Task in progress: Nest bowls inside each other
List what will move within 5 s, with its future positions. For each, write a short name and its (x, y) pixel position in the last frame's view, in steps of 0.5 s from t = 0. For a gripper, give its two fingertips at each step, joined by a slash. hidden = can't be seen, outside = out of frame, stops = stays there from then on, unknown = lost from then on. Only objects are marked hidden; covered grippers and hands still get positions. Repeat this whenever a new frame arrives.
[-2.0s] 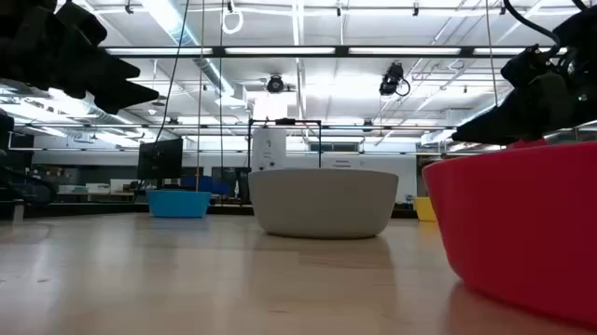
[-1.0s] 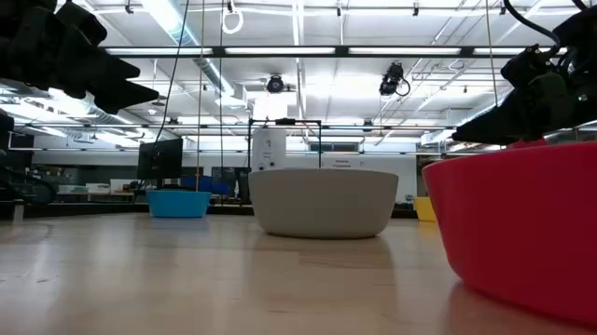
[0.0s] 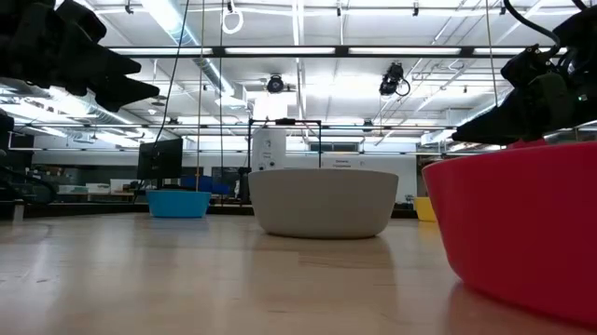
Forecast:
yellow bowl: (446, 209) (446, 209) (446, 209) (446, 209) (446, 209) (446, 209) (446, 209) (435, 198) (406, 171) (378, 144) (355, 142)
robot's left gripper: (158, 93)/(141, 71) (161, 87)/(149, 67) (163, 77)/(151, 54) (162, 84)/(158, 66) (160, 95)/(156, 79) (160, 95)/(156, 80) (160, 95)/(155, 81) (160, 95)/(155, 81) (160, 97)/(155, 82) (160, 98)/(155, 84) (158, 103)/(156, 91)
robot's right gripper: (458, 133)/(453, 138) (451, 132)/(456, 134) (447, 115)/(450, 122) (460, 77)/(449, 94) (456, 84)/(448, 102) (438, 157)/(442, 160) (433, 185)/(440, 186) (431, 206)/(439, 206) (431, 214)/(432, 214) (383, 172)/(383, 172) (343, 99)/(343, 99)

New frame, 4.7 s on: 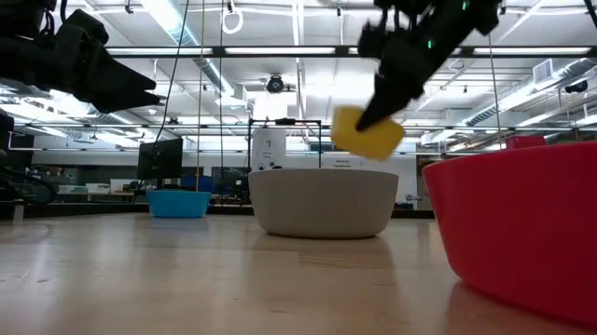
yellow bowl: (367, 133) (347, 148) hidden hidden hidden hidden hidden hidden hidden hidden hidden
robot's left gripper: (158, 102)/(156, 89) (158, 104)/(156, 91) (158, 104)/(156, 91) (159, 113)/(163, 102) (172, 139)/(184, 134) (186, 169)/(203, 172) (189, 192)/(208, 193) (191, 192)/(205, 193) (181, 204)/(192, 205) (185, 204)/(186, 204) (198, 200)/(198, 200)
robot's right gripper: (358, 127)/(358, 127) (335, 128)/(335, 128) (332, 157)/(330, 160) (313, 130)/(310, 145) (336, 27)/(334, 39) (388, 53)/(382, 64) (402, 71)/(395, 81) (402, 72)/(395, 81) (408, 79)/(402, 86) (419, 73)/(403, 80) outside

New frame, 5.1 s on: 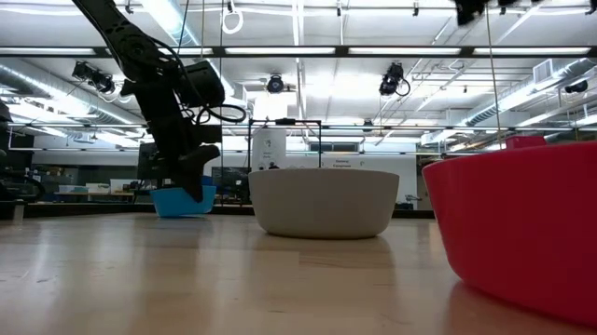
blue bowl: (183, 201) (186, 200) (201, 192) (249, 125) (289, 123) (310, 142) (308, 161) (315, 174) hidden hidden hidden
robot's left gripper: (199, 200)/(199, 200) (201, 199)/(201, 199) (213, 193)/(213, 193) (266, 125)/(266, 125) (305, 110)/(306, 109) (330, 140)/(330, 139) (316, 162)/(316, 162) (322, 185)/(323, 184) (320, 182)/(320, 177) (312, 67)/(308, 45) (255, 79)/(254, 73)
robot's right gripper: outside (453, 75)/(447, 81) (450, 130)/(452, 132) (452, 137)/(454, 138) (451, 134)/(453, 137) (451, 134)/(452, 137) (451, 134)/(452, 137) (451, 133)/(452, 137) (452, 135)/(452, 139) (457, 127)/(453, 135) (498, 58)/(479, 79)

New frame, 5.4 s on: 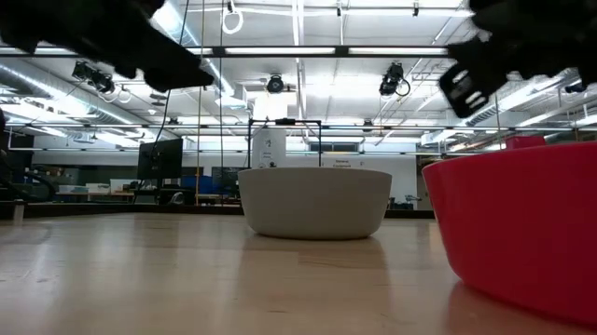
large grey bowl: (314, 203) (314, 203) (314, 203) (314, 203) (314, 203) (311, 203) (310, 203) (310, 203) (324, 203) (345, 203) (354, 204)
red bowl: (552, 229) (552, 229) (563, 207) (577, 179) (538, 112) (334, 118) (299, 114) (314, 141) (333, 169) (349, 181) (354, 188)
robot's left gripper: (210, 80)/(196, 63) (169, 94)/(141, 74) (170, 97)/(143, 79) (169, 114)/(147, 100) stops
robot's right gripper: (474, 27)/(449, 53) (507, 94)/(470, 125) (563, 147)/(512, 183) (572, 184)/(551, 197) (484, 134)/(483, 135) (318, 110)/(318, 110) (315, 72)/(315, 72) (325, 130)/(325, 130) (347, 167)/(347, 167) (367, 176)/(367, 176) (364, 175)/(366, 177)

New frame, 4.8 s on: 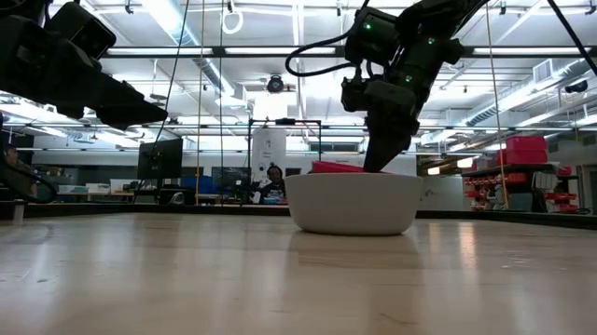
robot's left gripper: (167, 116)/(144, 101) (167, 116)/(144, 101) (162, 130)/(140, 117) (164, 126)/(142, 112) (164, 125)/(142, 112) (164, 126)/(142, 111) (164, 126)/(142, 110) (165, 117)/(142, 96) (164, 108)/(139, 78) (154, 124)/(127, 90) (59, 156)/(17, 108)
robot's right gripper: (368, 178)/(368, 178) (359, 172)/(363, 176) outside (445, 4)/(430, 22) (530, 63)/(494, 76) (520, 45)/(491, 55) (515, 53)/(493, 60) (522, 63)/(496, 72) (522, 74)/(495, 85) (521, 73)/(496, 86) (541, 69)/(509, 83)

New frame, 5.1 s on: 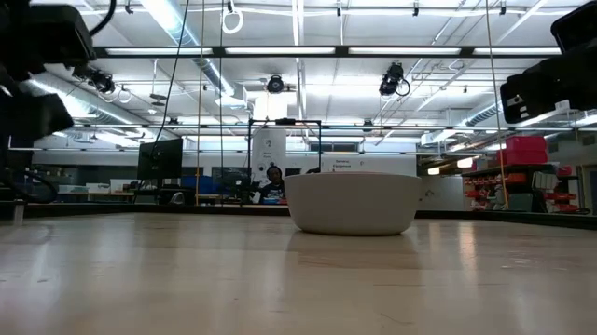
purple bowl: hidden hidden hidden hidden (229, 54) (293, 72) (346, 126) (351, 172) (341, 177) (343, 176) (346, 174)
robot's left gripper: (37, 143)/outside outside outside outside (148, 117)/(147, 117) (305, 89)/(305, 89) (365, 150)/(365, 150) (343, 180)/(343, 180) (334, 186)/(335, 186) (339, 183)/(345, 178) (348, 164)/(360, 152)
robot's right gripper: (541, 69)/(509, 83) (543, 68)/(510, 83) (543, 68)/(510, 83) (542, 68)/(510, 82) (542, 69)/(510, 82) (542, 69)/(510, 82) (542, 80)/(510, 93) (542, 85)/(511, 98) stops

